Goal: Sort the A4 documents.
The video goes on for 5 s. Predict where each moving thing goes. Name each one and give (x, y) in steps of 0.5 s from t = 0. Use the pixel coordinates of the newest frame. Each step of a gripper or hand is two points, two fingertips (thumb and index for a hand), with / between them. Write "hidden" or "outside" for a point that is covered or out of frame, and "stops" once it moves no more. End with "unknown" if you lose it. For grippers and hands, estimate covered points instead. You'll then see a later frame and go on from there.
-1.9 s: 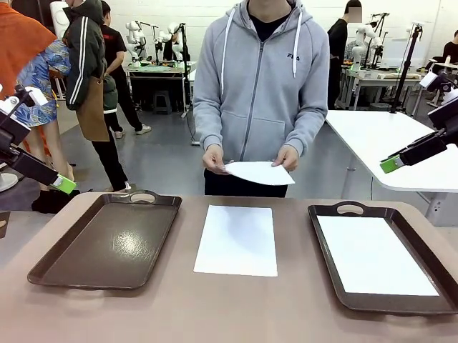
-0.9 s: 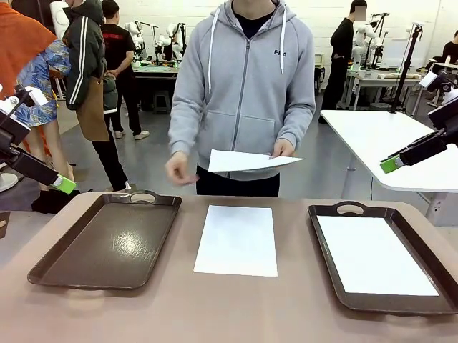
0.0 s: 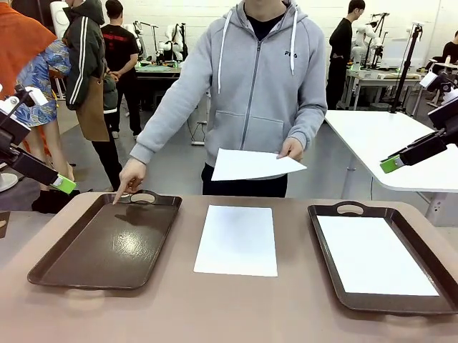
white A4 sheet: (253, 165) (248, 169) (245, 168) (243, 168) (242, 166) (240, 163) stops
hand on the right: (278, 157)/(286, 161) (275, 159)/(283, 164) (272, 157)/(280, 162) (268, 156)/(277, 161) (268, 154)/(277, 159) (266, 153)/(276, 158) stops
robot's left gripper: (70, 189)/(56, 178) (70, 189)/(56, 178) (70, 189)/(56, 178) (77, 189)/(61, 182) (109, 167)/(88, 172) (161, 150)/(147, 169) (188, 154)/(176, 175) (200, 150)/(190, 174) (209, 143)/(203, 170) (207, 138)/(206, 168) (215, 143)/(214, 174)

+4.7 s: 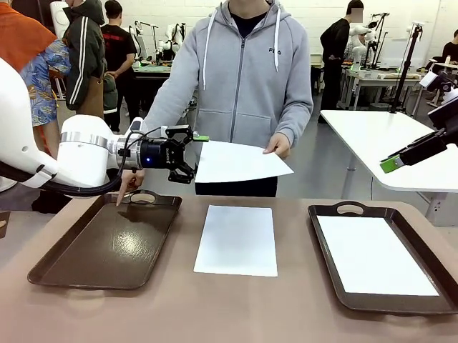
white A4 sheet: (238, 162) (239, 162) (239, 162) (239, 163) (237, 167) (232, 173) (223, 174) (224, 178) (210, 195) (167, 202) (138, 212)
hand on the right: (264, 152)/(275, 157) (265, 153)/(275, 158) (265, 153)/(275, 158) (264, 154)/(275, 159) (264, 153)/(273, 158) (263, 158)/(269, 164) (259, 175)/(266, 179) (278, 191)/(283, 194) (273, 194)/(277, 198) stops
robot's left gripper: (209, 140)/(208, 170) (218, 146)/(218, 174) (220, 156)/(218, 170) (220, 162)/(219, 164) (219, 162)/(218, 162) (217, 161)/(217, 161) (217, 161)/(217, 162) (217, 161)/(217, 162) (209, 171)/(209, 171) (164, 175)/(164, 175) (137, 187)/(137, 187)

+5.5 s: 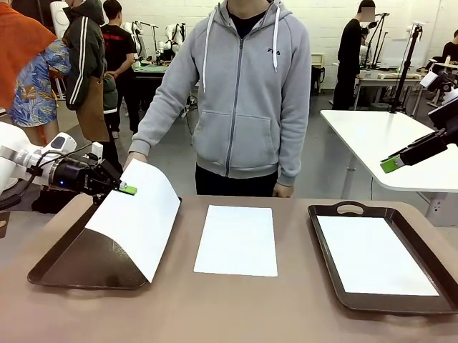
white A4 sheet: (138, 217) (133, 224) (124, 227) (122, 234) (118, 236) (117, 237) (116, 239) stops
hand on the left: (132, 184)/(114, 201) (136, 177)/(117, 195) (135, 177)/(117, 194) (135, 177)/(117, 194) (135, 177)/(117, 192) (148, 177)/(135, 186) (165, 177)/(157, 179) (192, 182)/(188, 186) (192, 192)/(188, 196) stops
robot's left gripper: (135, 194)/(135, 194) (123, 204)/(123, 205) (113, 209)/(113, 209) (112, 216)/(112, 216) (104, 221)/(104, 221) (109, 220)/(101, 225) (108, 213)/(90, 225) (104, 208)/(81, 223) stops

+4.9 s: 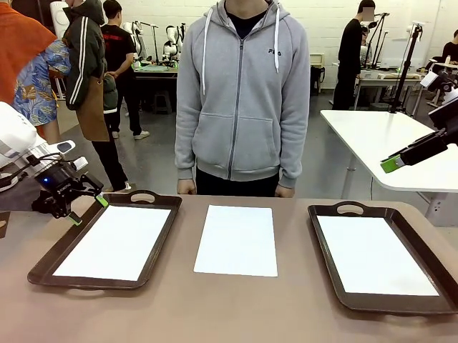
white A4 sheet: (238, 240) (238, 240) (238, 240) (238, 240) (238, 240) (238, 240) (238, 240) (238, 240) (238, 240) (239, 238) (241, 202)
hand on the left: (194, 191)/(189, 196) (194, 191)/(189, 196) (194, 191)/(189, 196) (194, 191)/(189, 196) (195, 191)/(190, 196) (202, 191)/(196, 194) (213, 188)/(206, 193) (217, 193)/(208, 200) (218, 206)/(207, 208) (212, 202)/(206, 204) (211, 180)/(210, 185)
hand on the right: (276, 195)/(281, 199) (276, 195)/(281, 199) (276, 195)/(281, 199) (275, 195)/(280, 199) (274, 195)/(279, 199) (267, 194)/(273, 197) (255, 188)/(260, 192) (258, 191)/(263, 195) (257, 204)/(264, 208) (257, 205)/(269, 213) (264, 183)/(271, 190)
robot's left gripper: (104, 207)/(80, 223) (104, 207)/(80, 223) (104, 207)/(80, 223) (104, 207)/(80, 223) (104, 200)/(80, 214) (100, 182)/(75, 186) (78, 167)/(58, 161) (82, 174)/(64, 169) stops

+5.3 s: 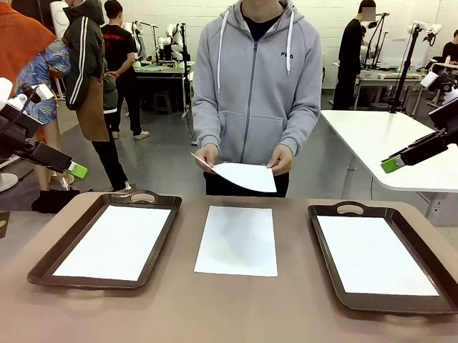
white A4 sheet: (242, 176) (247, 176) (244, 177) (243, 180) (235, 186) (226, 191) (230, 188) (227, 187) (228, 185) (231, 182) (232, 182)
hand on the left: (212, 165)/(214, 171) (214, 166)/(216, 172) (212, 167)/(209, 170) (214, 170)/(208, 172) (210, 171)/(204, 173) (206, 172)/(200, 174) (205, 172)/(198, 174) (202, 172)/(195, 174) (202, 171)/(195, 174) stops
hand on the right: (268, 166)/(273, 172) (270, 166)/(275, 172) (270, 164)/(274, 170) (283, 167)/(287, 173) (319, 185)/(332, 194) (355, 202)/(377, 214) (354, 199)/(376, 211) (351, 197)/(373, 208) (346, 195)/(368, 207) stops
robot's right gripper: (392, 162)/(384, 168) (392, 162)/(384, 168) (392, 162)/(384, 168) (392, 162)/(384, 168) (392, 162)/(384, 168) (392, 162)/(384, 168) (392, 162)/(384, 168) (363, 168)/(352, 161) (321, 192)/(308, 177) (286, 199)/(278, 174) (259, 199)/(253, 172)

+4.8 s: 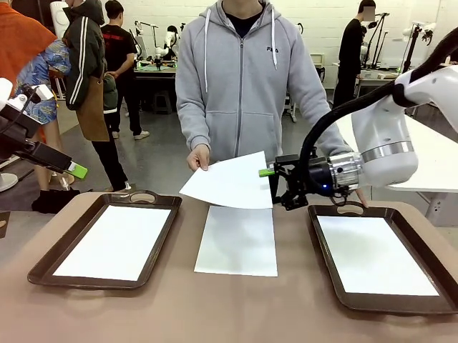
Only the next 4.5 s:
white A4 sheet: (233, 182) (231, 183) (231, 183) (232, 184) (232, 183) (231, 184) (229, 189) (236, 199) (242, 198) (241, 198)
hand on the left: (205, 169)/(198, 172) (204, 170)/(197, 173) (204, 170)/(196, 173) (203, 171)/(196, 174) (203, 171)/(196, 174) (203, 171)/(196, 174) (203, 171)/(196, 174) (201, 175)/(201, 177) (196, 184)/(200, 185) (190, 192)/(186, 197)
robot's right gripper: (269, 201)/(262, 174) (255, 196)/(249, 169) (255, 193)/(251, 166) (251, 193)/(249, 168) (249, 187)/(248, 173) (249, 181)/(248, 179) stops

